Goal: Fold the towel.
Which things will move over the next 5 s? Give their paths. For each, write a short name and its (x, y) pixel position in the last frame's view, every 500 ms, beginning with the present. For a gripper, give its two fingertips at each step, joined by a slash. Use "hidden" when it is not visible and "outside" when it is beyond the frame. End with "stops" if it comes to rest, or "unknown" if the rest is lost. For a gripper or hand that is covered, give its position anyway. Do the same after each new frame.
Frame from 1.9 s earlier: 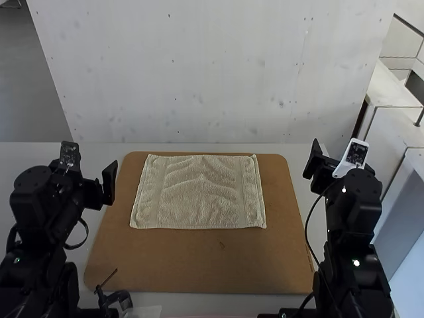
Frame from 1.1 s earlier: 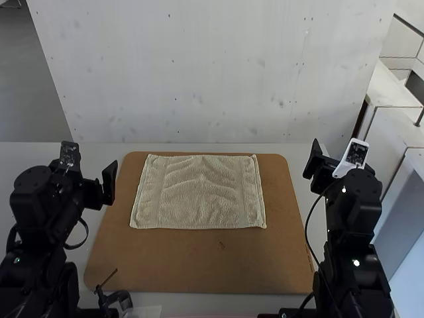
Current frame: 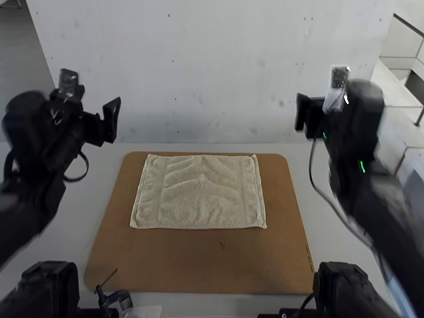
left gripper: (120, 97)/(83, 86) (137, 141)/(108, 134) (140, 152)/(112, 145) (140, 152)/(112, 145) (139, 152)/(112, 145) (140, 150)/(112, 145) (144, 150)/(118, 146) (150, 154)/(125, 152) (154, 157)/(131, 155) (158, 160)/(136, 158) (159, 162)/(142, 160)
right gripper: (298, 94)/(335, 97) (266, 125)/(299, 128) (242, 143)/(272, 144) (242, 160)/(269, 160) (247, 159)/(267, 160) (250, 159)/(261, 159) (250, 158)/(254, 159) stops

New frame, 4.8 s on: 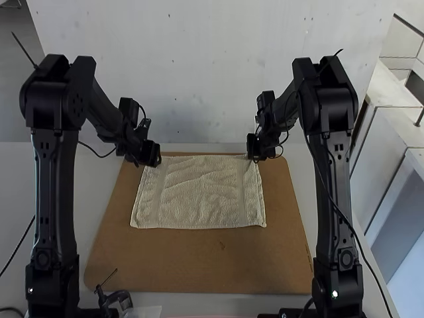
beige towel: (199, 192) (199, 192) (200, 192) (200, 191) (200, 189) (201, 183) (199, 187) (200, 197) (200, 206) stops
left gripper: (160, 162)/(140, 160) (157, 162)/(146, 160) (154, 161)/(150, 160) (154, 159)/(150, 159) (153, 155)/(150, 155) (151, 147)/(148, 147) (144, 155)/(140, 155) (141, 174)/(138, 174) (142, 188)/(139, 188) stops
right gripper: (250, 158)/(254, 159) (250, 158)/(254, 159) (250, 158)/(254, 159) (250, 159)/(254, 160) (253, 155)/(257, 156) (257, 143)/(261, 144) (261, 155)/(265, 155) (264, 176)/(268, 176) (263, 193)/(267, 194) (261, 193)/(265, 194) (259, 194)/(263, 195)

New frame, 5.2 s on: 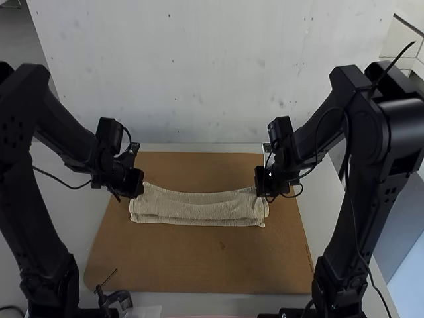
beige towel: (199, 207) (199, 208) (199, 208) (199, 208) (199, 208) (199, 208) (199, 208) (203, 207) (214, 205) (243, 200) (268, 195)
left gripper: (143, 190)/(140, 190) (144, 179)/(132, 177) (145, 168)/(125, 165) (146, 157)/(118, 152) (146, 159)/(118, 154) (146, 160)/(117, 154) (143, 159)/(115, 154) (143, 162)/(115, 157) stops
right gripper: (258, 194)/(262, 195) (257, 195)/(267, 195) (256, 195)/(272, 195) (256, 195)/(277, 195) (254, 200)/(279, 204) (252, 201)/(276, 208) (256, 200)/(271, 205) (261, 201)/(269, 204) (272, 201)/(276, 203) (301, 198)/(305, 199) (324, 187)/(328, 189)

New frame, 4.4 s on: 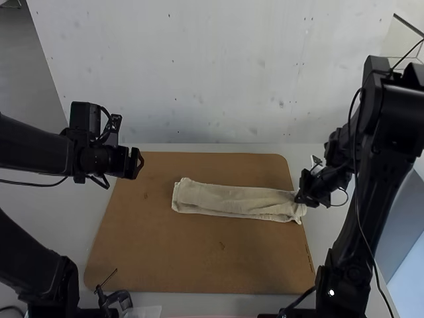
beige towel: (238, 201) (266, 195) (276, 192) (280, 188) (274, 186) (261, 187) (252, 188) stops
right gripper: (295, 201)/(299, 202) (322, 187)/(326, 189) (330, 185)/(334, 187) (331, 167)/(335, 169) (308, 152)/(312, 154) (267, 160)/(271, 161) (239, 175)/(244, 176) (234, 175)/(240, 177) (239, 168)/(246, 170) (242, 171)/(249, 172) (244, 187)/(248, 187)

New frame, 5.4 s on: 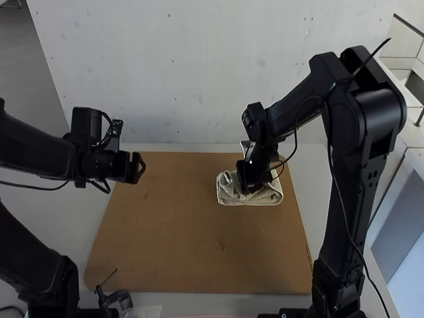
right gripper: (244, 193)/(248, 193) (238, 195)/(242, 195) (234, 185)/(239, 186) (238, 195)/(244, 195) (226, 193)/(230, 194) (226, 191)/(232, 192) (230, 190)/(239, 191) (234, 189)/(245, 191) (224, 190)/(235, 191) (220, 190)/(231, 191) (211, 163)/(232, 170)

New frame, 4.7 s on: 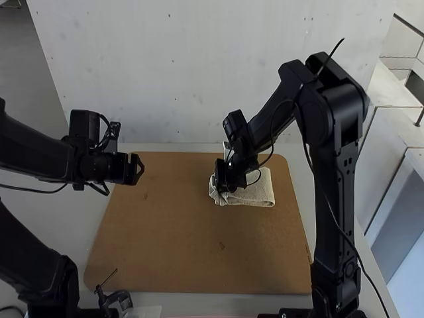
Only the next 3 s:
left gripper: (144, 168)/(115, 163) (142, 160)/(112, 154) (135, 136)/(103, 130) (126, 124)/(91, 117) (123, 134)/(87, 127) (119, 145)/(83, 138) (117, 153)/(79, 146)
right gripper: (219, 191)/(229, 192) (218, 133)/(244, 142) (268, 45)/(302, 54) (314, 40)/(351, 50) (306, 82)/(344, 92) (299, 124)/(338, 134) (293, 158)/(333, 168)

